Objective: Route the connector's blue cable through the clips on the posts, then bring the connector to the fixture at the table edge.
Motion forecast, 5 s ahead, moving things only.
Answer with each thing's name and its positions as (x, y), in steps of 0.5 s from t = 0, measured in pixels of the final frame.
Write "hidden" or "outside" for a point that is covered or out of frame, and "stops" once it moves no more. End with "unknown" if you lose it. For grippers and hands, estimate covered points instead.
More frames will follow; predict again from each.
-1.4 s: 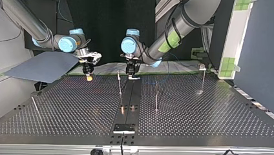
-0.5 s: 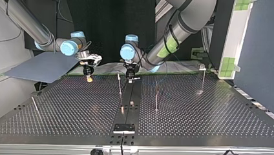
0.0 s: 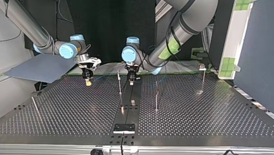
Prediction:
small grey connector: (89, 83) (91, 85) (92, 87) (93, 89) (93, 90) (94, 89) (94, 89) (95, 88) stops
robot's left gripper: (132, 84) (131, 86) (130, 88) (132, 89) (133, 90) (132, 87) (131, 82) (129, 78) (129, 71) (131, 74) (125, 72)
robot's right gripper: (90, 82) (90, 83) (93, 86) (94, 88) (94, 89) (95, 88) (95, 88) (97, 87) stops

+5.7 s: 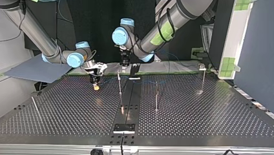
blue cable: (149, 79) (149, 79) (149, 79) (149, 79) (149, 79) (149, 79) (149, 79) (149, 79) (147, 79) (145, 79) (141, 80)
small grey connector: (97, 88) (97, 88) (97, 88) (97, 88) (96, 87) (96, 87) (96, 86) (95, 86) (92, 86) (86, 88) (78, 90)
robot's left gripper: (125, 70) (125, 70) (122, 69) (122, 67) (123, 61) (128, 57) (130, 52) (134, 48) (140, 42) (144, 36) (149, 30)
robot's right gripper: (98, 86) (98, 86) (98, 86) (98, 86) (98, 86) (97, 86) (97, 85) (96, 85) (92, 84) (88, 85) (79, 89)

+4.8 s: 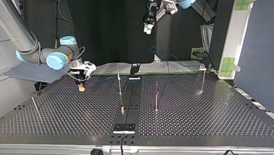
blue cable: (143, 80) (138, 80) (132, 79) (128, 78) (124, 76) (123, 76) (125, 77) stops
small grey connector: (83, 89) (70, 92) (52, 92) (39, 89) (25, 86) (22, 85) (29, 88) (30, 87) (31, 88) (33, 90) (34, 90)
robot's left gripper: (147, 32) (153, 25) (157, 20) (157, 20) (157, 20) (158, 21) (157, 22) (155, 25) stops
robot's right gripper: (84, 87) (71, 91) (53, 90) (27, 87) (17, 83) (22, 85) (32, 87) (31, 86) (32, 87) (35, 90) (36, 90)

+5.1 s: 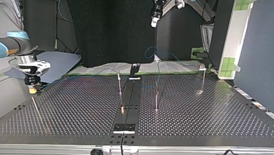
robot's right gripper: (35, 89) (38, 90) (43, 90) (35, 89) (33, 91) (37, 91) stops

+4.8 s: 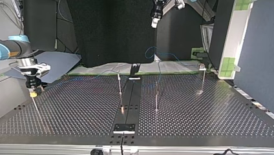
robot's right gripper: (37, 93) (37, 92) (36, 92) (36, 93) (37, 93) (38, 94) (39, 94) (41, 93) (42, 93) (45, 93) (50, 90)

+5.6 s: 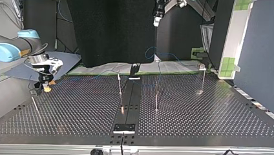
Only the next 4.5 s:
robot's left gripper: (156, 25) (156, 25) (155, 29) (154, 35) (160, 36) (166, 37) (169, 37) (171, 40) stops
robot's right gripper: (50, 87) (55, 86) (67, 81) (77, 80) (88, 77) (101, 65) (109, 56) (117, 50) stops

